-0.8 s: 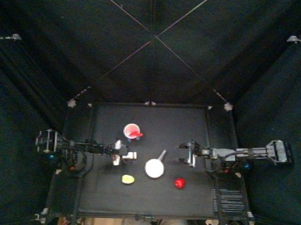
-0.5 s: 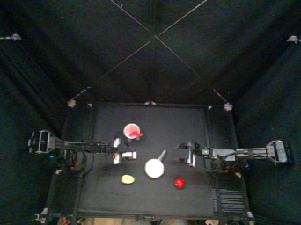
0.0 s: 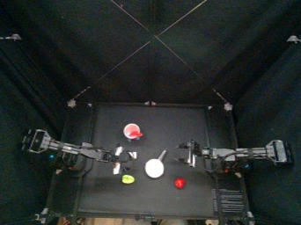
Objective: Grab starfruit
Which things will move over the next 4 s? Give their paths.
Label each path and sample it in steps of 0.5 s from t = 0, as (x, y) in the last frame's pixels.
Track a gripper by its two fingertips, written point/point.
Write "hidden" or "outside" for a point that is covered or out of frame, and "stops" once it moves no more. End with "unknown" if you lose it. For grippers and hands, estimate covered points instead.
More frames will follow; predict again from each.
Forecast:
left gripper: (131, 157)/(128, 173) (129, 163)/(127, 179) (127, 169)/(126, 184) (126, 170)/(124, 184) (124, 170)/(123, 185) (123, 170)/(121, 184) (124, 170)/(120, 186) (126, 173)/(121, 187) (126, 172)/(121, 186)

